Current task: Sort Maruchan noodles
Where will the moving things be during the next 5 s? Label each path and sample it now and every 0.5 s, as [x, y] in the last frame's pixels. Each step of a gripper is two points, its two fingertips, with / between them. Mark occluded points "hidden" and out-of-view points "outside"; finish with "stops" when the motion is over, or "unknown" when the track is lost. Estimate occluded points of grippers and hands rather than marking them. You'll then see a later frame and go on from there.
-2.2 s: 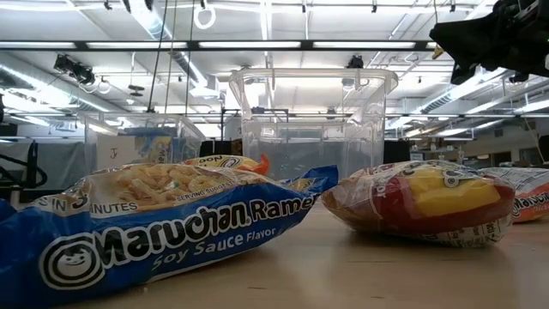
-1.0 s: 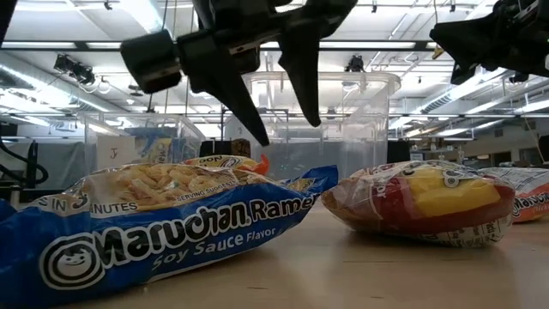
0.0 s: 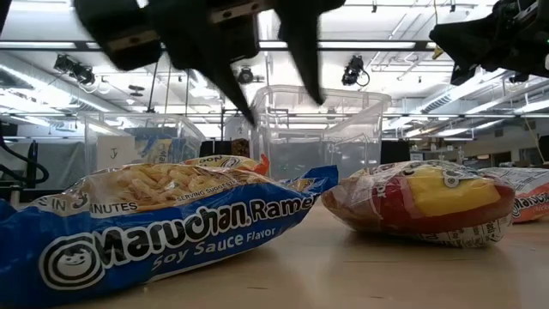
blue soy sauce ramen packet: [154, 230] [154, 230] [153, 233] [56, 229] [51, 229] [17, 232] [5, 226] [0, 224] [22, 202] [129, 88] [177, 38]
orange chicken ramen packet: [187, 190] [187, 190] [187, 190] [187, 190] [187, 190] [187, 190] [187, 190] [187, 190] [189, 190] [197, 190] [198, 191]
robot's left gripper: [250, 118]/[311, 96] [194, 160]/[266, 139] [61, 202]/[169, 178] outside [211, 114]/[280, 100] [138, 193]/[224, 196] [17, 179]/[105, 201] outside/[43, 236] [96, 187]/[98, 187] [161, 37]/[161, 37] outside

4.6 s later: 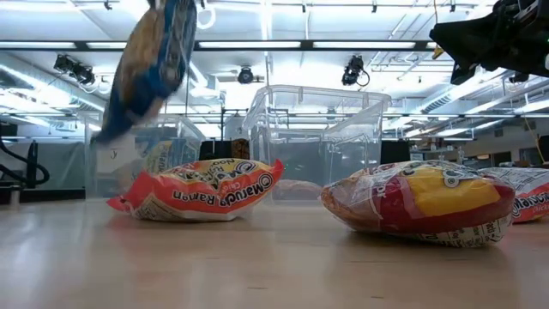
blue soy sauce ramen packet: [151, 65] [184, 31] [154, 69] [161, 93] [137, 118] [137, 144] [140, 160] stops
robot's left gripper: [165, 18]/[165, 18] [179, 5]/[179, 5] [161, 47]/[161, 47] [163, 72]/[164, 72] [144, 96]/[144, 96] [146, 123]/[146, 124] [148, 136]/[151, 137] [167, 101]/[179, 99] [194, 70]/[206, 65] [250, 26]/[259, 15] outside
robot's right gripper: [434, 30]/[430, 35] [434, 30]/[430, 35] [434, 30]/[430, 35] [434, 30]/[430, 35] [434, 30]/[430, 35] [434, 30]/[430, 35] [434, 30]/[430, 35] [434, 30]/[430, 35] [434, 30]/[430, 35] [433, 30]/[429, 35] [442, 3]/[437, 12]

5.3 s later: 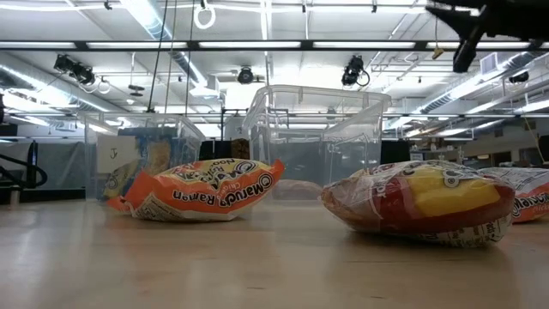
dark red ramen packet: hidden hidden hidden hidden hidden hidden hidden [325, 53] [301, 110] [291, 151] [287, 170]
robot's right gripper: [426, 4]/[423, 12] [408, 90]/[418, 100] [441, 160]/[468, 167] [431, 184]/[457, 197] [440, 181]/[466, 189] [428, 192]/[440, 199] [397, 132]/[397, 132] [327, 29]/[327, 29] [276, 82]/[276, 82] [276, 123]/[276, 123] [267, 141]/[267, 141]

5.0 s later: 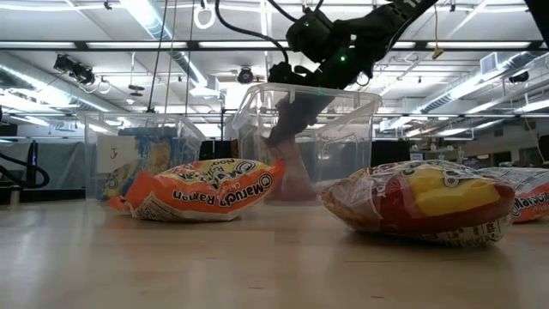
robot's right gripper: [267, 141]/[267, 141] [269, 126]/[274, 126] [281, 72]/[292, 78] [326, 62]/[338, 68] [328, 95]/[339, 99] [361, 141]/[372, 137] [413, 153]/[428, 150] [432, 150]/[447, 153] [451, 167]/[459, 178] [456, 177]/[463, 191] [448, 180]/[449, 181]

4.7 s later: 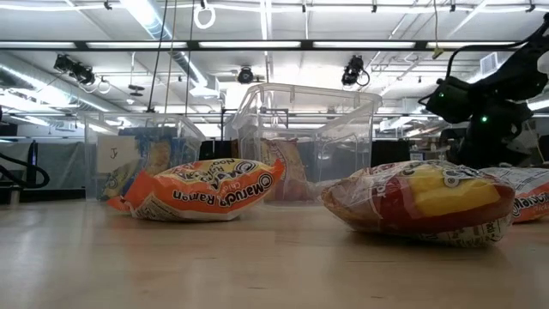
dark red ramen packet: hidden [416, 167] [365, 114] [381, 135] [380, 168] [380, 174] [384, 174] [387, 174] [356, 98] [330, 64] [310, 94]
robot's right gripper: [454, 183]/[459, 192] [432, 160]/[432, 160] [368, 69]/[368, 69] [379, 114]/[380, 114] [368, 153]/[370, 153] [361, 135]/[376, 141] [361, 149]/[378, 150] [372, 163]/[376, 163] [357, 89]/[357, 89] [315, 5]/[315, 6] [275, 75]/[275, 75]

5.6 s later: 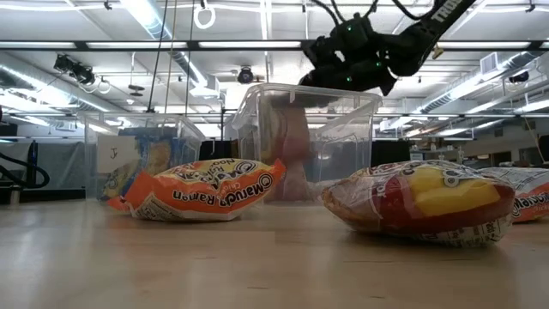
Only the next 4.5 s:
dark red ramen packet: [286, 130] [290, 155] [290, 161] [291, 166] stops
robot's right gripper: [272, 99]/[272, 99] [269, 124]/[269, 124] [270, 113]/[270, 115] [314, 85]/[319, 90] [309, 145]/[319, 155] [306, 175]/[319, 188] [294, 182]/[306, 194] [291, 180]/[302, 191] [299, 187]/[304, 192] [297, 160]/[298, 161]

